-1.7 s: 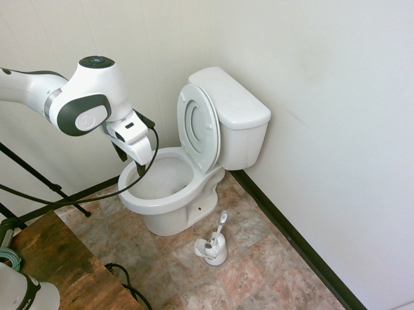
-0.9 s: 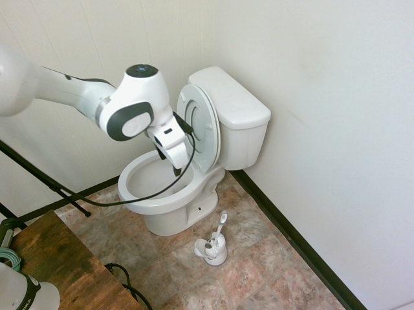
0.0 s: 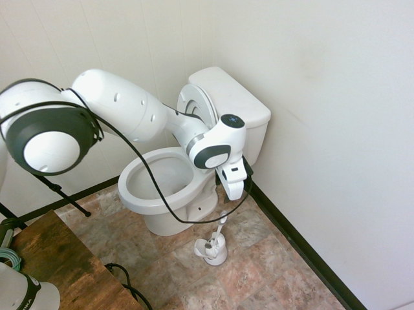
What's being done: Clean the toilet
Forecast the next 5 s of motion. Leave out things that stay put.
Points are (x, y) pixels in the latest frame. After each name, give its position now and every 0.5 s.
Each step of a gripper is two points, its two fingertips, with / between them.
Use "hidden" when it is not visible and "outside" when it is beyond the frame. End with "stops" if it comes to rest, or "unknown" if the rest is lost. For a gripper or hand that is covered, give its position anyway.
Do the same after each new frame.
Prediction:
white toilet brush: (215, 236) (215, 236) (215, 236) (215, 236) (215, 236) (215, 236) (215, 236) (215, 236) (214, 237) (210, 232) (206, 225)
robot gripper: (226, 202)/(218, 184) (227, 213)/(221, 195) (226, 219)/(222, 201) (225, 224)/(221, 207) (223, 227)/(220, 210) (223, 225)/(221, 209) (224, 224)/(222, 213) (224, 223)/(223, 216) (218, 226)/(217, 222) (210, 222)/(209, 219) (200, 217)/(199, 213)

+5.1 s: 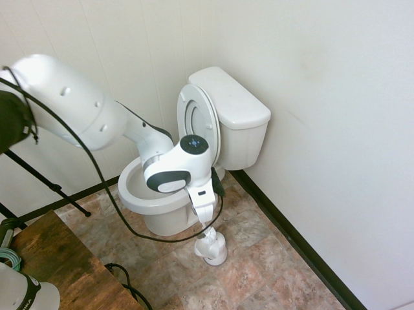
white toilet brush: (204, 223) (189, 190) (153, 161) (151, 153) (153, 150) (162, 153) (169, 158) (169, 159) (160, 159) (150, 158) (140, 171)
robot gripper: (198, 215)/(197, 211) (180, 177)/(178, 173) (140, 141)/(138, 138) (141, 137)/(139, 134) (142, 134)/(140, 131) (152, 139)/(150, 135) (160, 142)/(158, 139) (160, 143)/(158, 139) (150, 142)/(148, 139) (137, 144)/(135, 141) (126, 158)/(124, 155)

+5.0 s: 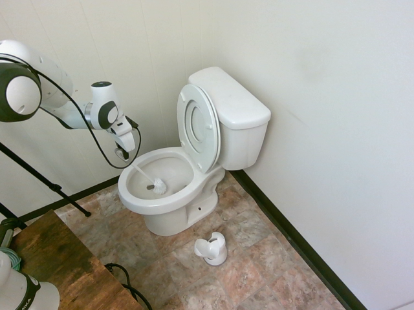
white toilet brush: (140, 171) (149, 176) (167, 174) (176, 165) (173, 152) (159, 148) (153, 143) (170, 161) (188, 184) (198, 209) (202, 224)
robot gripper: (126, 158)/(124, 155) (138, 163)/(136, 160) (160, 161)/(158, 158) (171, 148)/(169, 144) (166, 134)/(164, 131) (152, 128)/(149, 125) (144, 121)/(142, 118) (163, 139)/(161, 135) (183, 163)/(181, 159) (196, 193)/(194, 190) (202, 210)/(200, 206)

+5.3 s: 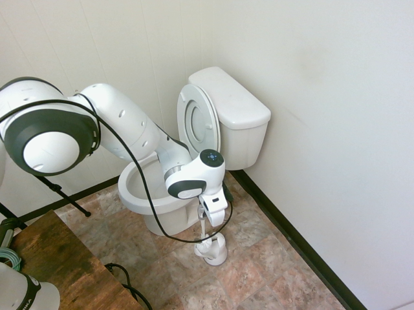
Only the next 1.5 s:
white toilet brush: (204, 230) (207, 235) (209, 237) (210, 238)
robot gripper: (204, 216)/(202, 212) (209, 223)/(207, 219) (210, 226)/(208, 222) (211, 228)/(209, 224)

